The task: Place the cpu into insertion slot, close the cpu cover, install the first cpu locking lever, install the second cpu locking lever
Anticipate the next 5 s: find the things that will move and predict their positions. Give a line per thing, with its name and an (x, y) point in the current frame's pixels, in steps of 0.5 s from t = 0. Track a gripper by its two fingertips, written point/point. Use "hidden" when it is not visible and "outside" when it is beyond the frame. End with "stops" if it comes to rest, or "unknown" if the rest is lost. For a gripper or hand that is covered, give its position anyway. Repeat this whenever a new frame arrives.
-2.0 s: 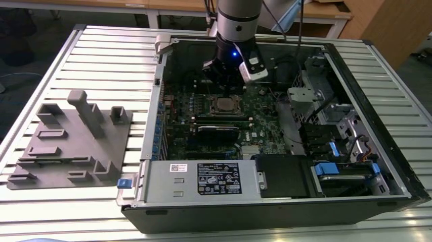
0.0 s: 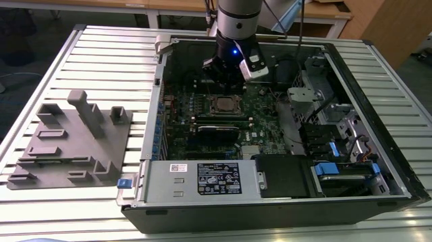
gripper: (227, 93)/(227, 93) (227, 93)/(227, 93) (227, 92)/(227, 92) (228, 91)/(227, 91) (227, 91)/(227, 91) (225, 91)/(224, 91) (218, 91)/(218, 91) (213, 91)/(212, 91) (213, 90)/(212, 90) stops

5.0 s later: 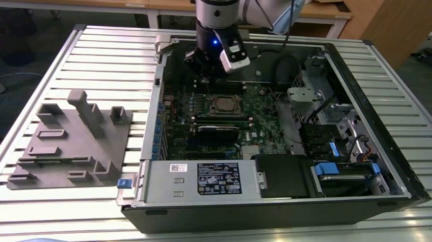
gripper: (212, 87)/(212, 87) (209, 87)/(209, 87) (207, 87)/(206, 87) (206, 87)/(205, 87) (205, 85)/(204, 85) (203, 83)/(203, 83) (202, 81)/(202, 81) stops

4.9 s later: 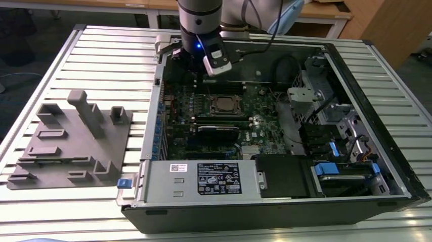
metal cpu locking lever: (208, 88) (208, 88) (208, 88) (208, 88) (209, 88) (211, 87) (215, 88) (219, 88) stops
gripper: (201, 79)/(201, 79) (201, 80)/(201, 80) (201, 80)/(201, 80) (202, 79)/(201, 79) (202, 79)/(202, 79) (206, 79)/(205, 79) (210, 79)/(210, 79) (214, 80)/(214, 80) (214, 80)/(214, 80) (216, 81)/(216, 81) (219, 82)/(219, 82)

